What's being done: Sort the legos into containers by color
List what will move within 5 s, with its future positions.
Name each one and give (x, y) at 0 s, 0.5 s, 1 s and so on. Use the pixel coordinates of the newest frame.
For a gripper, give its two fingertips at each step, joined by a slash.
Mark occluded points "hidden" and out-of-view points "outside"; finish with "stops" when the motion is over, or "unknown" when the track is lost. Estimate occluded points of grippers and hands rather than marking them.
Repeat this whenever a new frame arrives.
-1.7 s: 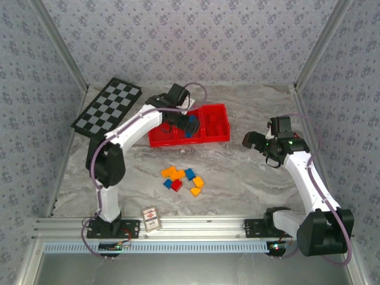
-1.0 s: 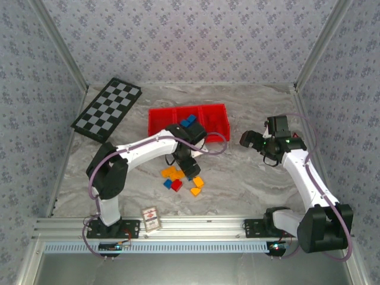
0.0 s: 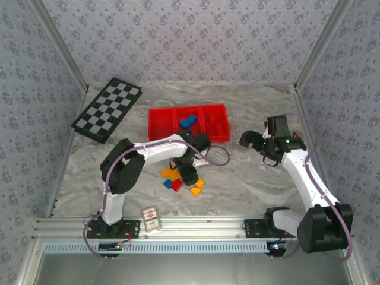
robot's left gripper: (181, 168)/(188, 182) (185, 166)/(191, 178) (184, 165)/(188, 172) (186, 125)/(192, 132) (186, 115)/(192, 121) (186, 120)/(194, 127) (181, 120)/(195, 130) (186, 145)/(205, 155) (187, 172)/(205, 173) (194, 178)/(209, 177) (197, 181)/(209, 180)
robot's right gripper: (244, 141)/(263, 150) (244, 141)/(263, 150) (244, 141)/(263, 150) (244, 141)/(263, 150) (246, 143)/(265, 152) (247, 142)/(266, 151) (246, 143)/(265, 152) (242, 144)/(261, 152) (246, 145)/(265, 154) (249, 151)/(266, 161) (249, 150)/(266, 160)

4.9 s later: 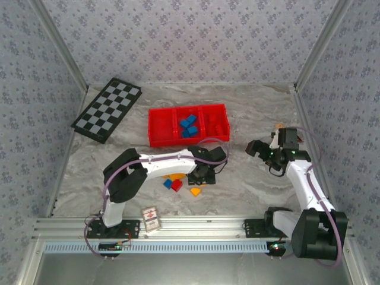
short orange lego brick: (202, 179) (201, 179) (200, 179) hidden hidden (163, 122) stops
robot's left gripper: (196, 181)/(208, 181) (195, 181)/(203, 180) (190, 170)/(197, 170) (155, 126)/(162, 124) (153, 123)/(160, 122) (156, 124)/(167, 121) (162, 124)/(179, 124) (186, 153)/(201, 163) (189, 180)/(202, 191) (188, 188)/(200, 197) (189, 191)/(198, 197)

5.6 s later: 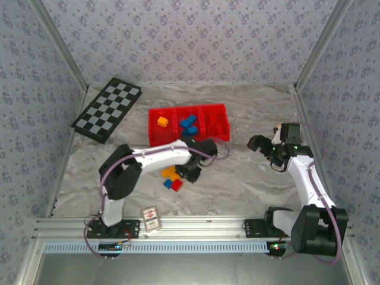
long orange lego brick: (178, 175) (178, 175) (178, 175) (178, 175) (178, 175) (178, 175) (178, 175) (178, 175) (177, 175) (176, 167) (167, 139)
robot's left gripper: (182, 174)/(189, 178) (155, 120)/(163, 121) (155, 127)/(163, 128) (152, 125)/(165, 126) (169, 146)/(183, 152) (177, 159)/(189, 167) (179, 164)/(188, 173) (178, 169)/(186, 178) (178, 171)/(184, 178) (177, 163)/(181, 168) (164, 127)/(170, 130)

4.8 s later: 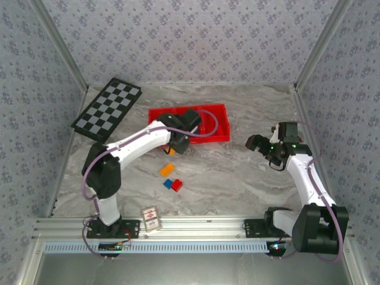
long orange lego brick: (173, 149) (156, 124) (157, 126) (159, 129) (160, 134) hidden hidden hidden hidden hidden hidden
long orange lego brick: (167, 170) (167, 170) (167, 170) (167, 170) (167, 170) (167, 170) (167, 170) (167, 170) (167, 170) (167, 163) (164, 140)
robot's left gripper: (173, 142)/(178, 146) (151, 116)/(158, 118) (154, 119)/(161, 120) (152, 121)/(160, 121) (150, 123)/(164, 123) (155, 138)/(173, 141) (164, 157)/(182, 168) (162, 163)/(175, 171) (161, 165)/(172, 171) (163, 167)/(169, 170) (160, 130)/(166, 131)

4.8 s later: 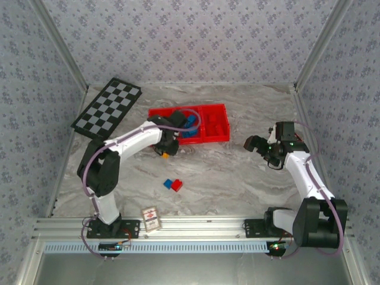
long orange lego brick: (167, 152) (160, 123) (159, 122) (155, 125) stops
robot's left gripper: (163, 149)/(169, 151) (154, 121)/(160, 121) (153, 117)/(162, 118) (148, 122)/(163, 123) (154, 135)/(172, 138) (170, 161)/(187, 169) (176, 176)/(188, 184) (174, 177)/(185, 184) (172, 179)/(181, 185) (173, 180)/(179, 184) (192, 156)/(198, 159)

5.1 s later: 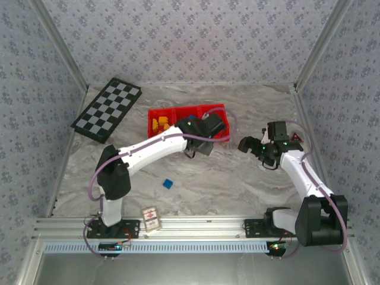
robot's left gripper: (197, 142)/(204, 146) (205, 114)/(211, 116) (210, 114)/(217, 115) (211, 113)/(222, 114) (201, 111)/(218, 115) (171, 135)/(191, 142) (156, 169)/(175, 177) (159, 180)/(173, 187) (163, 184)/(171, 188) (171, 174)/(176, 177) (181, 121)/(187, 122)
robot's right gripper: (242, 147)/(259, 157) (249, 147)/(266, 158) (249, 150)/(266, 160) (248, 152)/(266, 162) (249, 152)/(266, 162) (247, 152)/(264, 162) (241, 147)/(258, 157) (241, 146)/(258, 156) (241, 146)/(259, 156) (241, 146)/(259, 156) (245, 146)/(263, 155)

